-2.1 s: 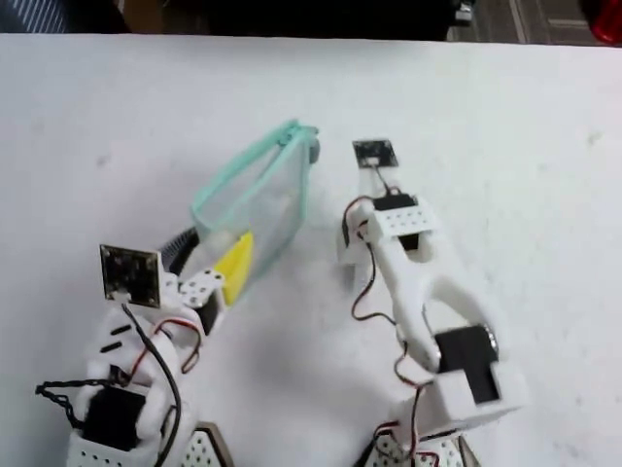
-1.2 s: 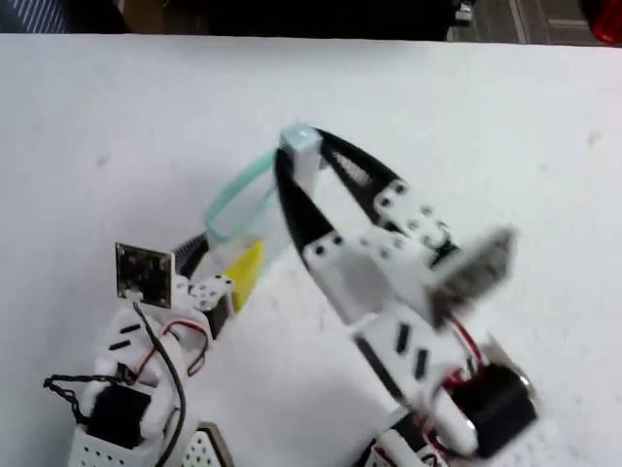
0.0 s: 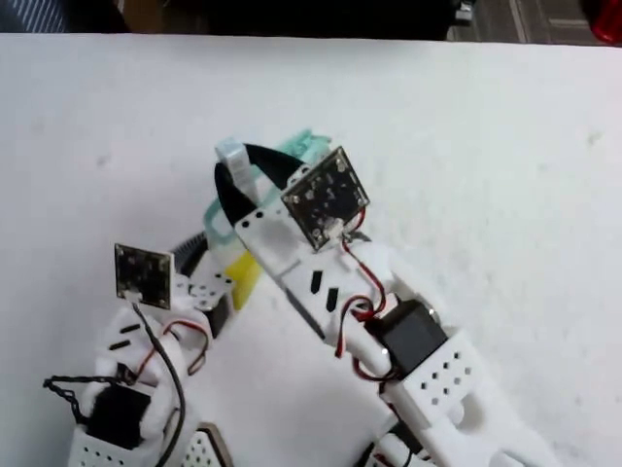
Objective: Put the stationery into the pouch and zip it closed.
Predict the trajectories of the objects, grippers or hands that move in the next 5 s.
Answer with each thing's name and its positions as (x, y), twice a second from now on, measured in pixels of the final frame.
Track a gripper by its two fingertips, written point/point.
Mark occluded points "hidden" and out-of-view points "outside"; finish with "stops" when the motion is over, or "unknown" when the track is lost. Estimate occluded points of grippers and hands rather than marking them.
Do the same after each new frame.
translucent pouch with teal zipper: (265, 215) (264, 214) (264, 214) (264, 213) (264, 213) (263, 213) (263, 214) (264, 214) (280, 207) (302, 194) (315, 211)
light blue eraser: (238, 168) (237, 166) (237, 169) (237, 172) (241, 192) (244, 208) hidden hidden hidden hidden hidden
left gripper: (235, 228)/(263, 239) (234, 227)/(262, 238) (234, 226)/(264, 236) (234, 226)/(265, 234) (234, 226)/(265, 234) (234, 226)/(265, 234) (233, 226)/(261, 233) (232, 226)/(257, 234) (226, 234)/(266, 248) (208, 237)/(266, 252) (167, 221)/(218, 217)
right gripper: (219, 162)/(244, 144) (230, 162)/(280, 121) (223, 118)/(257, 94) (225, 103)/(252, 89) (249, 137)/(273, 121) (270, 154)/(299, 134) (241, 163)/(282, 147) (217, 176)/(257, 167) (261, 174)/(281, 166) (303, 162)/(314, 153) (312, 205)/(317, 191)

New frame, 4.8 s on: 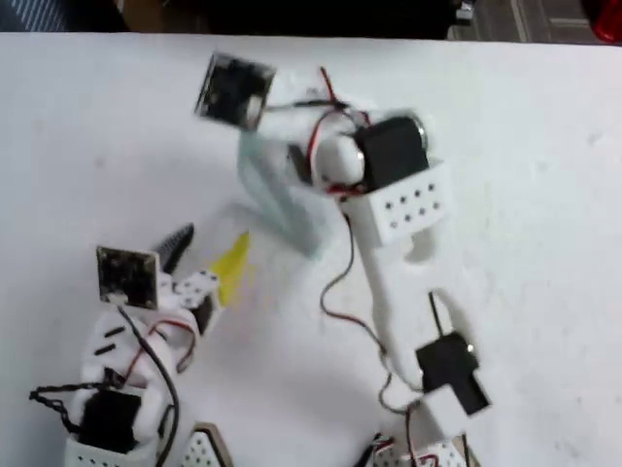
translucent pouch with teal zipper: (304, 188) (325, 235) (324, 239) (314, 254) (286, 248) (289, 233) (292, 244) (301, 267) (303, 288) (282, 246) (287, 233)
orange pen: hidden hidden hidden hidden hidden hidden hidden hidden hidden (241, 221) (250, 211)
left gripper: (193, 224)/(248, 231) (149, 220)/(197, 209) (190, 227)/(240, 233) (205, 235)/(253, 254) (201, 238)/(252, 256) (190, 244)/(243, 256) (191, 232)/(249, 259) (198, 226)/(256, 295) (245, 244)/(274, 337) (255, 251)/(271, 313) (263, 240)/(276, 299)
right gripper: (308, 172)/(314, 159) (316, 238)/(320, 224) (312, 240)/(317, 225) (297, 239)/(302, 215) (280, 243)/(283, 213) (274, 246)/(278, 210) (280, 263)/(286, 224) (285, 297)/(289, 258) (288, 327)/(288, 284) (282, 295)/(270, 258) (286, 281)/(276, 242)

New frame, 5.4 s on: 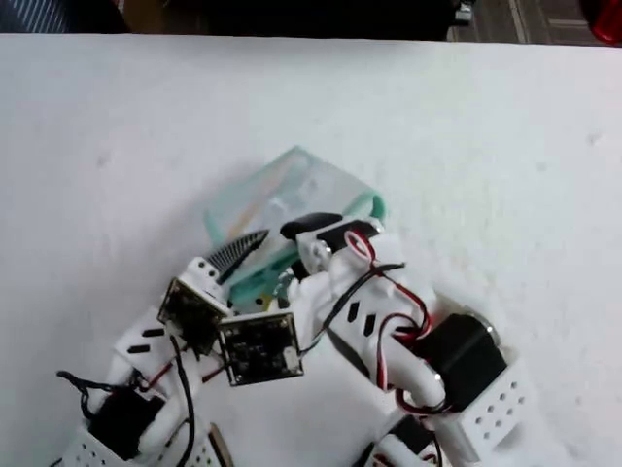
translucent pouch with teal zipper: (292, 223) (283, 221) (278, 226) (274, 221) (269, 216) (264, 213) (256, 216) (252, 220) (247, 218) (250, 219) (256, 220)
light blue eraser: (293, 192) (280, 195) hidden hidden hidden hidden hidden hidden hidden hidden hidden
left gripper: (269, 231)/(280, 287) (261, 230)/(272, 278) (255, 235)/(271, 255) (253, 235)/(269, 250) (252, 234)/(267, 246) (250, 233)/(264, 245) (243, 231)/(264, 244) (236, 227)/(263, 238) (226, 229)/(249, 232) (231, 235)/(247, 237) (237, 238)/(251, 242)
right gripper: (289, 270)/(281, 230) (285, 255)/(267, 209) (288, 232)/(288, 184) (280, 225)/(293, 183) (273, 218)/(298, 182) (266, 210)/(285, 188) (262, 213)/(273, 197) (264, 222)/(274, 197) (257, 217)/(269, 191) (250, 218)/(261, 194) (245, 217)/(255, 194)

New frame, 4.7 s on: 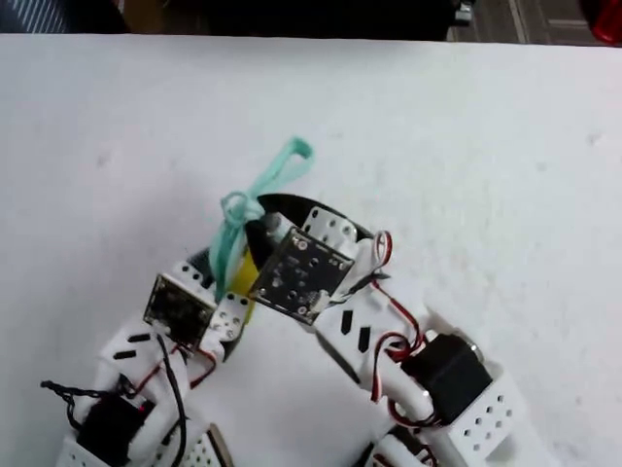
translucent pouch with teal zipper: (256, 220) (256, 220) (259, 223) (259, 223) (258, 223) (255, 227) (251, 235) (253, 240) (256, 242) (260, 241) (263, 236)
left gripper: (237, 238)/(252, 242) (236, 238)/(251, 242) (239, 238)/(256, 239) (238, 237)/(254, 238) (237, 235)/(253, 236) (233, 238)/(250, 241) (228, 245)/(246, 249) (231, 249)/(246, 253) (237, 250)/(253, 255) stops
right gripper: (247, 220)/(258, 197) (244, 215)/(254, 193) (260, 190)/(270, 167) (262, 175)/(270, 152) (272, 149)/(279, 129) (274, 157)/(281, 137) (269, 189)/(278, 168) (271, 189)/(280, 168) (286, 169)/(295, 149) (310, 147)/(319, 129) (324, 129)/(332, 112)

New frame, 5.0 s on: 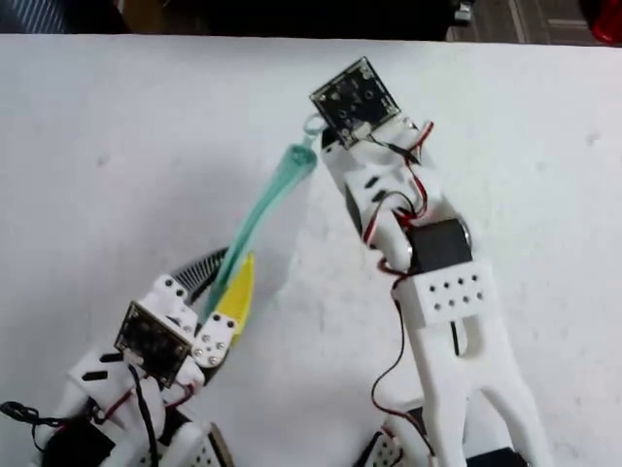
left gripper: (237, 247)/(253, 252) (237, 247)/(253, 252) (237, 247)/(253, 252) (237, 248)/(252, 253) (235, 251)/(252, 257) (235, 251)/(252, 257) (235, 251)/(252, 256) (238, 252)/(254, 259) (242, 252)/(256, 263) (245, 253)/(259, 267) (250, 255)/(286, 276)
right gripper: (324, 129)/(332, 112) (323, 127)/(332, 110) (323, 126)/(331, 109) (336, 129)/(347, 113) (395, 144)/(418, 133) (416, 167)/(458, 161) (327, 178)/(383, 176) (292, 186)/(340, 183) (279, 194)/(312, 190) (265, 202)/(284, 196) (257, 201)/(271, 196)

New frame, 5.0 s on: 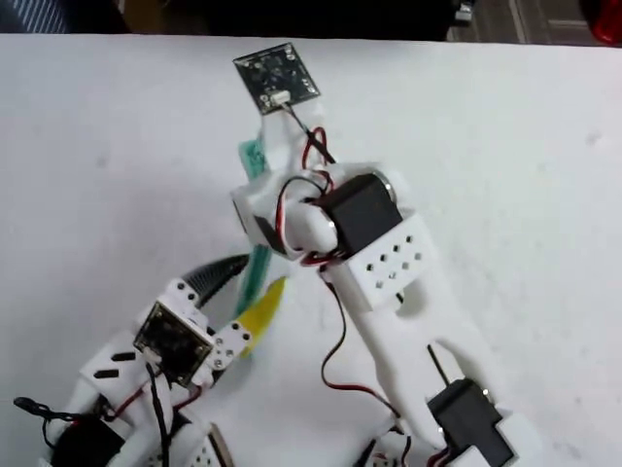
translucent pouch with teal zipper: (256, 243) (282, 239) (311, 233) (287, 229) (300, 211) (314, 219) (308, 237) (307, 240) (306, 245) stops
light blue eraser: hidden hidden (294, 252) (278, 249) (277, 217) (286, 204) (283, 214) (282, 219) (281, 224) stops
orange pen: hidden hidden (294, 284) (282, 279) (276, 250) (280, 233) (272, 235) (269, 237) (270, 243) stops
left gripper: (250, 255)/(286, 276) (252, 264)/(286, 290) (242, 279)/(282, 313) (160, 269)/(195, 287) (132, 214)/(143, 218) (136, 194)/(140, 196) (139, 188)/(143, 190) (139, 187)/(143, 189) (139, 187)/(143, 189) (156, 192)/(160, 194) (173, 197)/(176, 199)
right gripper: (257, 201)/(271, 196) (284, 186)/(298, 181) (306, 173)/(321, 168) (264, 183)/(278, 176) (308, 168)/(323, 163) (379, 193)/(394, 191) (388, 225)/(403, 224) (384, 230)/(401, 229) (379, 236)/(403, 234) (388, 236)/(411, 235) (397, 236)/(419, 236)

